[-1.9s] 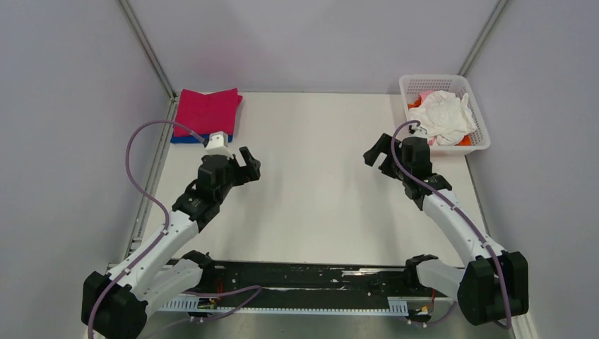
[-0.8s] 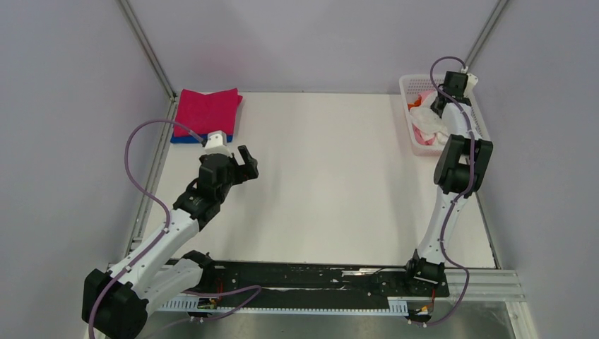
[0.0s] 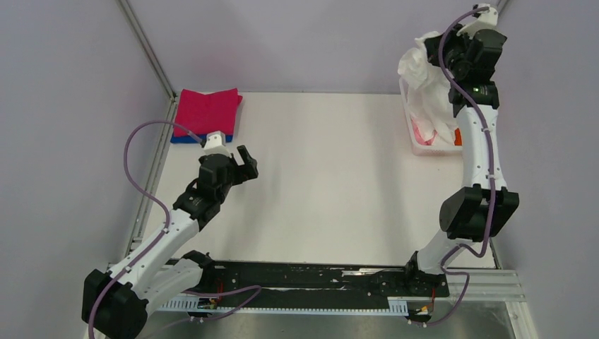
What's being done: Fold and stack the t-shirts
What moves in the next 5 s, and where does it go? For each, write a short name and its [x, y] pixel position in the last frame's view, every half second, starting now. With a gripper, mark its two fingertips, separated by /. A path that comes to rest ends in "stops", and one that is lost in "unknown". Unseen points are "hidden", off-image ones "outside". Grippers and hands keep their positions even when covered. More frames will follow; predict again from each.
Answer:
white t-shirt with brushstroke print: [429, 86] [317, 86] [309, 162] [309, 180] [309, 180] [309, 180] [308, 181] [307, 182] [307, 183] [302, 173] [314, 153]
robot's left gripper: [230, 167]/[255, 160] [224, 170]/[248, 161] [211, 183]/[235, 170] [218, 193]/[241, 180] [219, 193]/[237, 180] [214, 179]/[230, 165] [220, 173]/[233, 163] [225, 174]/[225, 174] [226, 169]/[226, 169] [223, 156]/[223, 156] [212, 124]/[212, 124]
robot's right gripper: [428, 41]/[429, 41] [332, 23]/[333, 22] [354, 122]/[379, 121] [362, 147]/[388, 152] [358, 153]/[383, 159] [354, 148]/[379, 153] [351, 143]/[375, 146] [340, 143]/[365, 143] [328, 138]/[347, 136] [348, 130]/[348, 129] [400, 86]/[401, 86]

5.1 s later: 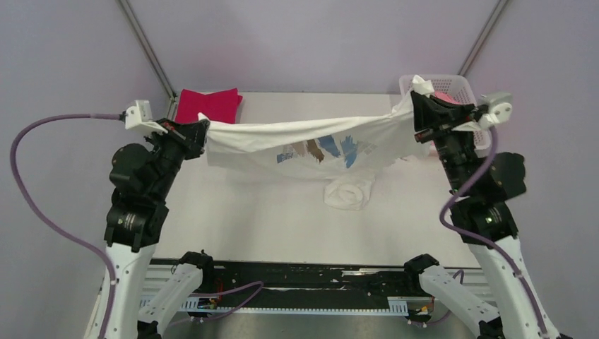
white t-shirt with brushstroke print: [316, 150] [323, 162] [327, 177] [323, 198] [323, 198] [323, 198] [321, 198] [321, 198] [320, 197] [318, 195] [314, 189]
robot's left gripper: [207, 119]/[207, 119] [187, 119]/[187, 119] [218, 102]/[218, 102] [229, 144]/[250, 133] [238, 149]/[260, 138] [241, 195]/[262, 184] [229, 209]/[251, 196] [242, 174]/[257, 165] [251, 169]/[251, 169] [251, 150]/[251, 150] [238, 115]/[249, 105]
robot's right gripper: [413, 89]/[414, 89] [475, 86]/[477, 85] [410, 50]/[411, 50] [355, 109]/[379, 108] [368, 121]/[395, 129] [363, 171]/[386, 183] [371, 173]/[393, 188] stops

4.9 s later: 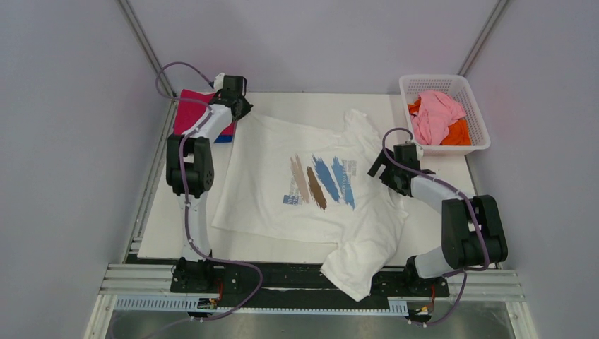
white t-shirt with brushstroke print: [314, 189] [314, 189] [314, 189] [316, 175] [319, 161] stops
robot's left gripper: [244, 111]/[245, 110] [234, 120]/[253, 107] [250, 164]/[272, 156] [245, 165]/[266, 155] [246, 151]/[266, 140] [215, 184]/[237, 170] [217, 202]/[231, 191] [226, 189]/[229, 186] [230, 194]/[230, 194] stops
robot's right gripper: [370, 172]/[392, 186] [371, 170]/[393, 182] [364, 173]/[386, 184] [366, 157]/[388, 169] [370, 134]/[390, 147] [380, 123]/[404, 135] [380, 139]/[404, 151] [380, 148]/[404, 160] [375, 161]/[401, 173] [360, 227]/[383, 232] [361, 243]/[371, 246]

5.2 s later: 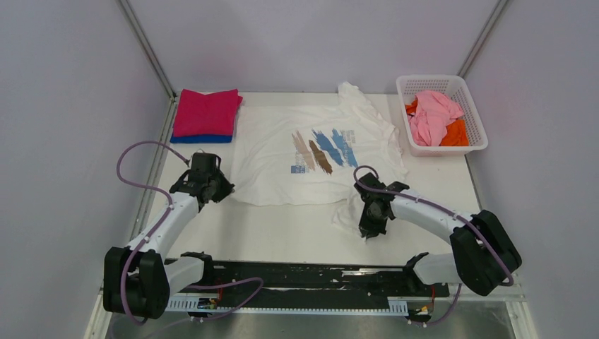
white t-shirt with brushstroke print: [321, 158] [329, 137] [335, 127] [333, 142] [325, 190] [310, 210] stops
robot's left gripper: [233, 190]/[233, 190] [234, 140]/[234, 140] [198, 77]/[198, 77] [135, 80]/[135, 80] [139, 86]/[139, 86] [216, 148]/[216, 148] [224, 145]/[224, 145] [216, 144]/[233, 130] [215, 141]/[233, 125] [235, 167]/[254, 154] [233, 171]/[253, 158]
robot's right gripper: [364, 235]/[365, 236] [401, 138]/[402, 139] [456, 74]/[457, 75] [542, 62]/[543, 62] [522, 49]/[523, 49] [399, 129]/[400, 130] [384, 128]/[385, 128] [372, 117]/[385, 121] [355, 129]/[377, 135] [347, 140]/[368, 147] [333, 123]/[353, 130]

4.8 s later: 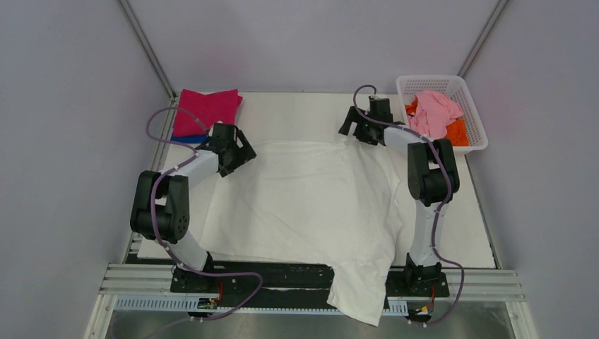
white t-shirt with brushstroke print: [309, 209] [310, 206] [310, 206] [310, 206] [310, 204] [309, 198] [309, 195] [316, 183] [320, 174] stops
robot's left gripper: [234, 169]/[254, 156] [233, 171]/[253, 158] [230, 171]/[251, 159] [241, 159]/[262, 149] [242, 154]/[263, 145] [238, 143]/[258, 133] [241, 136]/[260, 126] [242, 134]/[261, 123] [245, 124]/[263, 113] [247, 126]/[266, 116] [240, 133]/[262, 123]
robot's right gripper: [340, 132]/[360, 139] [323, 106]/[341, 113] [335, 114]/[358, 119] [353, 152]/[377, 159] [361, 150]/[384, 159] [365, 149]/[388, 158] [369, 148]/[392, 157] [368, 126]/[390, 134] [370, 115]/[392, 121] [367, 99]/[390, 103] [364, 105]/[388, 110]

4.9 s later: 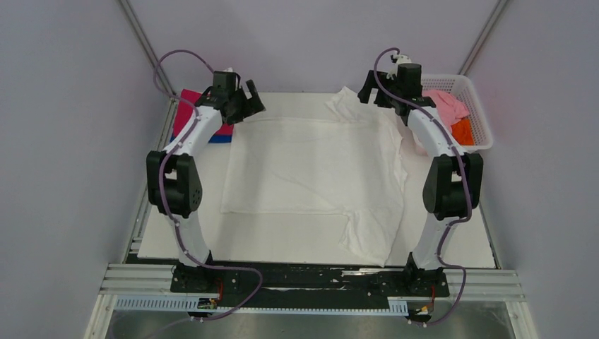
robot's left gripper: [244, 119]/[265, 109] [224, 200]/[245, 185] [219, 220]/[233, 204] [225, 210]/[228, 205] [225, 207]/[225, 207] [226, 207]/[226, 207] [226, 206]/[226, 206] [225, 208]/[225, 208] [222, 215]/[222, 215] [227, 206]/[227, 206] [229, 183]/[229, 183]
robot's right gripper: [361, 95]/[385, 99] [377, 139]/[401, 149] [376, 139]/[400, 150] [375, 140]/[399, 150] [375, 153]/[398, 165] [354, 228]/[377, 235] [361, 252]/[376, 257] [369, 256]/[370, 257] [371, 256]/[372, 257] [369, 222]/[370, 222] [372, 183]/[373, 184]

